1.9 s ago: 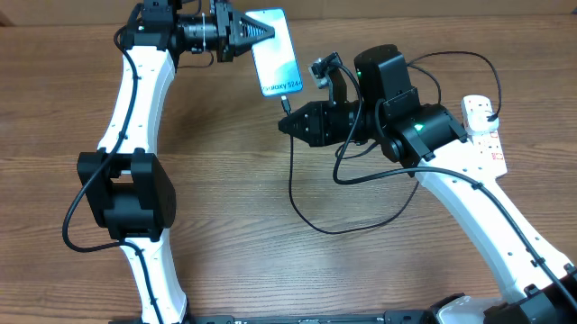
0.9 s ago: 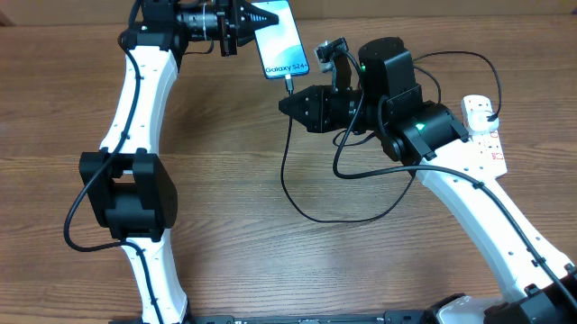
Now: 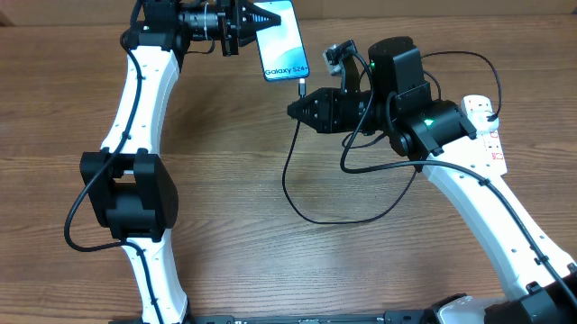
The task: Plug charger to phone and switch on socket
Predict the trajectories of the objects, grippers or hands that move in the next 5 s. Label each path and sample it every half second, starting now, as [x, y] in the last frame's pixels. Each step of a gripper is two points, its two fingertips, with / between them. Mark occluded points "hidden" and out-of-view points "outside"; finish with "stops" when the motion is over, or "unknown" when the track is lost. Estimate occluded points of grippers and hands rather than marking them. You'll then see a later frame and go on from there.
Galaxy smartphone: [281, 40] [281, 40] [283, 40] [287, 42] [288, 44] [288, 45] [290, 46] [292, 48] [295, 51] [296, 53] [290, 76]
robot's left gripper: [279, 21]/[279, 20] [279, 21]/[279, 20] [279, 21]/[279, 20] [285, 22]/[285, 22] [287, 24]/[287, 24] [287, 25]/[287, 24] [290, 26]/[290, 26] [293, 27]/[293, 27] [296, 29]/[296, 29] [298, 31]/[298, 30] [292, 54]/[292, 54]
robot's right gripper: [293, 110]/[293, 110] [291, 112]/[291, 112] [289, 114]/[289, 114] [286, 116]/[286, 116] [286, 116]/[286, 116] [286, 116]/[286, 116] [286, 116]/[286, 116] [286, 118]/[286, 118] [282, 118]/[288, 117] [279, 118]/[296, 115] [279, 120]/[302, 118]

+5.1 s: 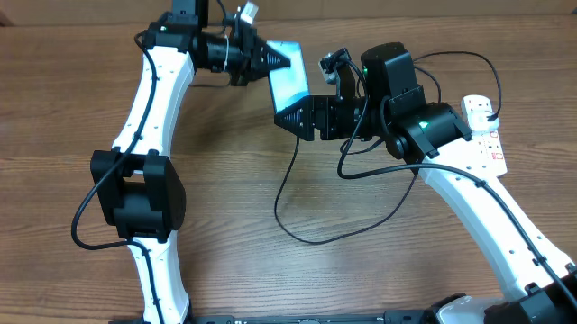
Galaxy smartphone: [288, 82] [270, 108] [263, 136] [261, 146] [259, 148] [254, 150] [252, 150] [249, 149] [248, 150] [254, 153] [260, 156]
black charger cable: [388, 132] [384, 141] [383, 149] [383, 152] stops
robot's left gripper: [287, 66]/[287, 66] [268, 93]/[268, 93] [261, 125]/[262, 125] [261, 132]/[262, 132] [258, 135]/[261, 134] [250, 136]/[253, 134] [248, 135]/[252, 134] [245, 134]/[250, 133] [241, 135]/[251, 133] [248, 139]/[259, 137] [258, 145]/[269, 142]

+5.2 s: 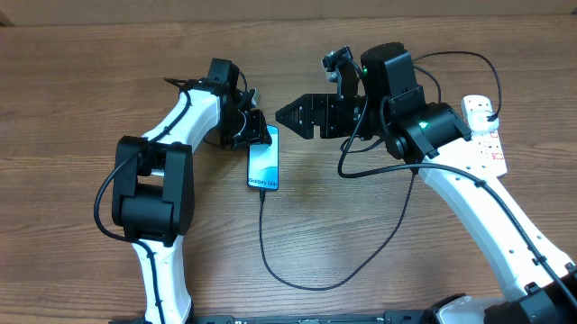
robot's left gripper: [258, 145]/[271, 142] [255, 145]/[275, 140] [249, 144]/[282, 136] [244, 142]/[279, 134] [202, 102]/[240, 87] [156, 64]/[203, 48] stops
robot's right gripper: [281, 117]/[307, 114] [281, 117]/[307, 114] [281, 116]/[308, 114] [283, 119]/[310, 117] [294, 125]/[323, 125] [367, 119]/[414, 126] [396, 141]/[448, 144] [399, 130]/[452, 134] [432, 125]/[489, 119] [420, 176]/[471, 166] [401, 182]/[446, 174]

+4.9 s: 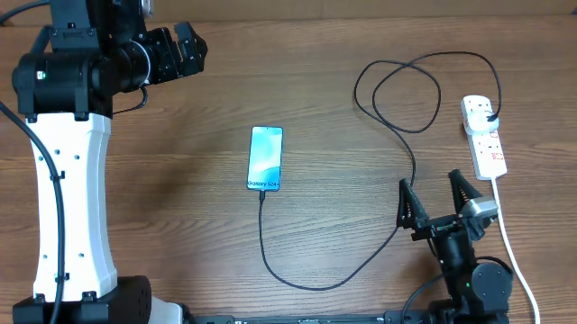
robot's left gripper: [156, 64]/[203, 48] [156, 64]/[203, 48] [156, 64]/[203, 48] [149, 76]/[198, 60] [160, 116]/[210, 114] [169, 162]/[217, 170] [167, 183]/[215, 190] stops

